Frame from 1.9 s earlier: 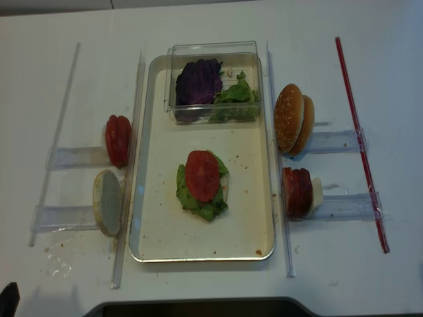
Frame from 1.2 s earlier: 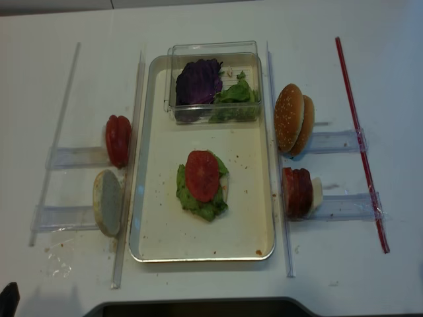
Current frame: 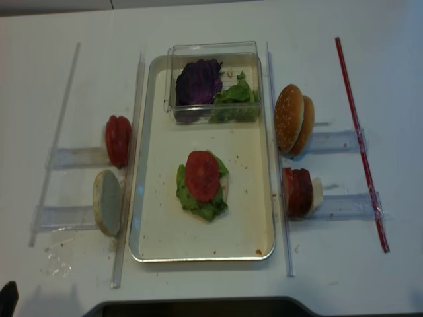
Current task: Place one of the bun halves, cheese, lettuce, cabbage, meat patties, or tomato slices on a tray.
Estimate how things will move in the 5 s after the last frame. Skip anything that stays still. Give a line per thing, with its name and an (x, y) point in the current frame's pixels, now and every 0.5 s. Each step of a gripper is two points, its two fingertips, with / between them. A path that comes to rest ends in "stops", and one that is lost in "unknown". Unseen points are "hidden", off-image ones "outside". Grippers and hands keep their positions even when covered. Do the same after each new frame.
right gripper: outside outside outside outside (379, 125)/(381, 138) (345, 137)/(350, 147) (328, 148)/(336, 154) (312, 160)/(323, 162) (300, 172)/(314, 170) (291, 168)/(309, 166) (286, 175)/(305, 173)

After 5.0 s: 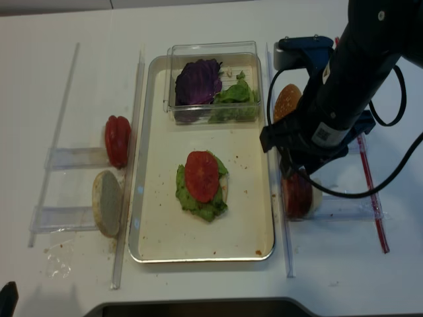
round pink meat slice: (289, 192) (289, 192) (289, 193) (290, 194) (291, 196) (291, 195) (290, 185) (291, 173) (293, 158) (289, 133) (268, 112)
right gripper: (286, 176)/(305, 174) (277, 183)/(298, 181) (281, 187)/(294, 185) (287, 187)/(293, 185) (288, 188)/(293, 187) (288, 187)/(293, 185) (288, 178)/(293, 176) (290, 166)/(296, 166) (294, 150)/(299, 151) (293, 123)/(297, 125) (274, 100)/(277, 104)

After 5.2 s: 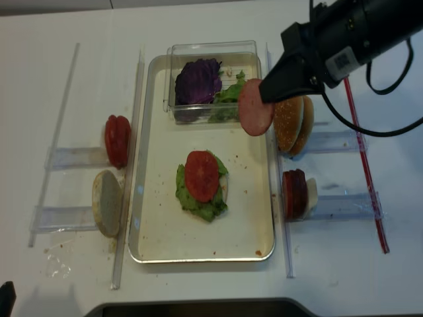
round pink meat slice: (256, 107) (239, 102) (223, 119) (204, 141) (203, 154) (202, 166) (200, 171) (202, 171) (204, 171) (206, 173) (208, 174)
right gripper: (262, 94)/(264, 99) (245, 91)/(249, 96) (229, 106)/(232, 111) (209, 129)/(213, 133) (208, 141)/(211, 145) (206, 153)/(210, 157) (206, 158)/(210, 162) (201, 156)/(215, 164) (200, 154)/(220, 166) (203, 158)/(225, 170) (209, 151)/(232, 158)

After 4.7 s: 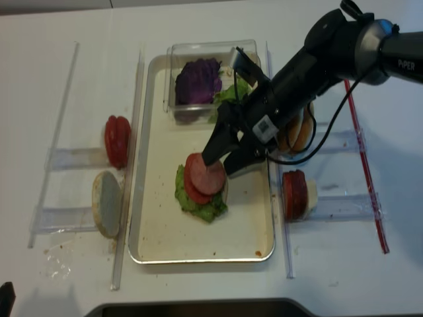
right gripper: (205, 160)/(227, 172) (211, 145)/(235, 150) (218, 122)/(244, 124) (231, 103)/(262, 100) (270, 86)/(295, 83) (315, 69)/(332, 67) (359, 52)/(369, 52) (388, 76)/(393, 81) (407, 147)/(410, 158) (416, 206)/(418, 221) (416, 247)/(419, 264)

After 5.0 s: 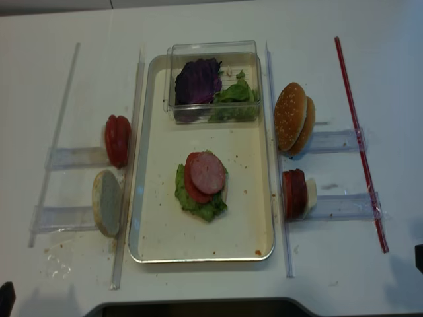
right gripper: (416, 250)/(419, 267) (415, 261)/(417, 278) outside outside outside outside outside outside outside outside outside

